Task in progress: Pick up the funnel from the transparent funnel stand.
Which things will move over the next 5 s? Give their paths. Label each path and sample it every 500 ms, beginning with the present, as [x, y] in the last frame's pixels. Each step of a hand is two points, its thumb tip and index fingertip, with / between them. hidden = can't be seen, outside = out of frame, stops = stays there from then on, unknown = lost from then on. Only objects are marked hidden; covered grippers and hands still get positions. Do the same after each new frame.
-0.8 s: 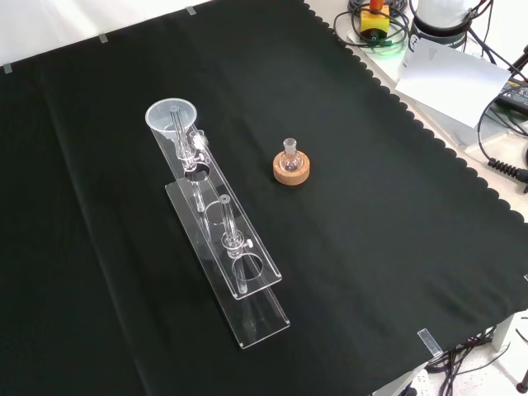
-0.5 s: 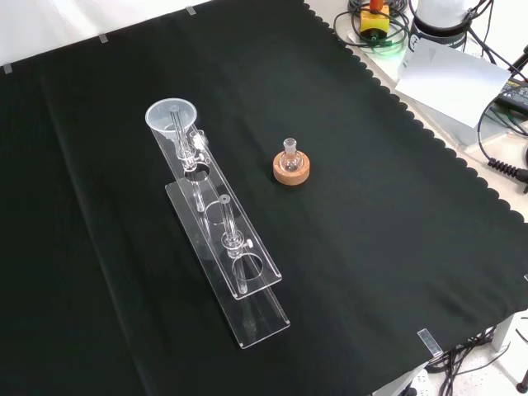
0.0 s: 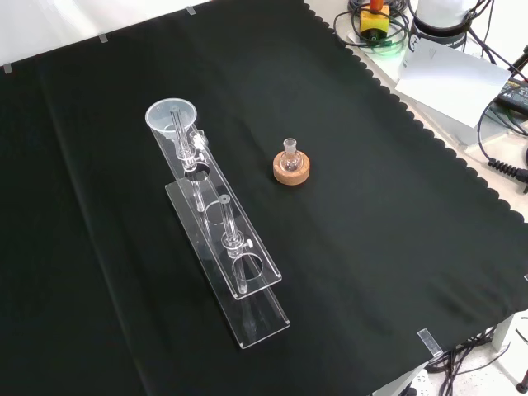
white and black robot hand: outside outside outside [196, 11]/[148, 8] [197, 38]/[142, 32] [200, 76]/[136, 70] [207, 97]/[139, 96] [212, 109]/[142, 111] [213, 115]/[140, 118] [212, 120]/[138, 123] [211, 121]/[137, 124]

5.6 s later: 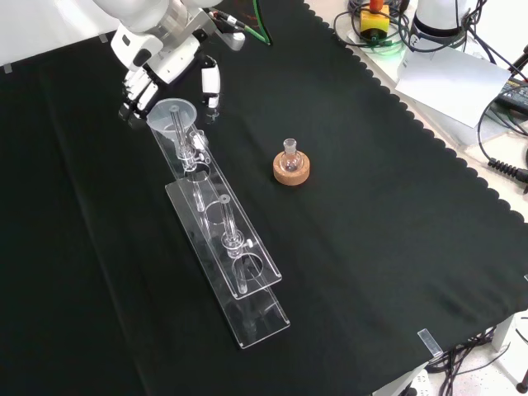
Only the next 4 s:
translucent plastic funnel: [172, 123] [172, 122] [172, 122] [172, 121] [173, 121] [182, 119] [188, 100] [193, 65] [213, 42]
clear rod with collar and white screw: [187, 157] [187, 157] [187, 157] [187, 157] [189, 157] [197, 153] stops
white and black robot hand: [210, 121]/[136, 125] [209, 121]/[136, 127] [208, 120]/[136, 130] [207, 118]/[135, 129] [208, 120]/[135, 132] [211, 125]/[150, 134] [218, 108]/[158, 113] [226, 76]/[160, 75] [247, 55]/[181, 51]

